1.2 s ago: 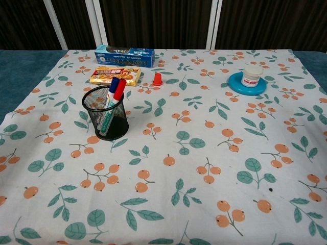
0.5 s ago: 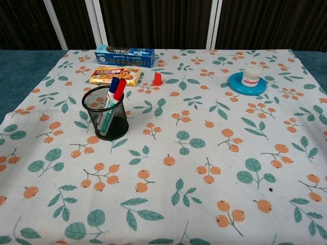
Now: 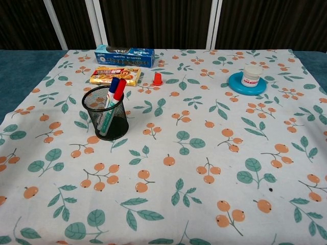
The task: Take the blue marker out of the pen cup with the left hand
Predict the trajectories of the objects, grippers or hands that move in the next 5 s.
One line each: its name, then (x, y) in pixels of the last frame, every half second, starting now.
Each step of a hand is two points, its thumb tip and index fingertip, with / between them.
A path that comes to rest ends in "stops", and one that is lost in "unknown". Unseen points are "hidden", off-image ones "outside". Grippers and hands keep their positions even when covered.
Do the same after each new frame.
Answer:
blue-capped white marker: (107, 103) (107, 103) (107, 103) (107, 103) (107, 103) (107, 104) (106, 103) (96, 83) (60, 53) (35, 67) (55, 100)
left robot hand: outside outside (70, 77)/(83, 57) (100, 86)/(108, 72) (107, 90)/(112, 78) (113, 91)/(116, 81) (113, 90)/(115, 81) (99, 67)/(101, 57) (55, 33)/(57, 20) (26, 46)/(29, 36) (46, 81)/(50, 75)

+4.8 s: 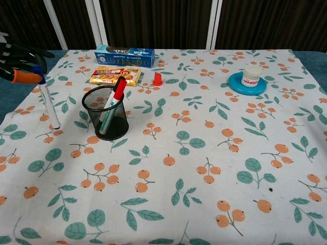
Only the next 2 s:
blue-capped white marker: (47, 97) (67, 103) (49, 128) stops
left robot hand: (41, 79)/(44, 72) (55, 85)/(59, 80) (73, 81)/(83, 65) (40, 41)/(50, 17) outside

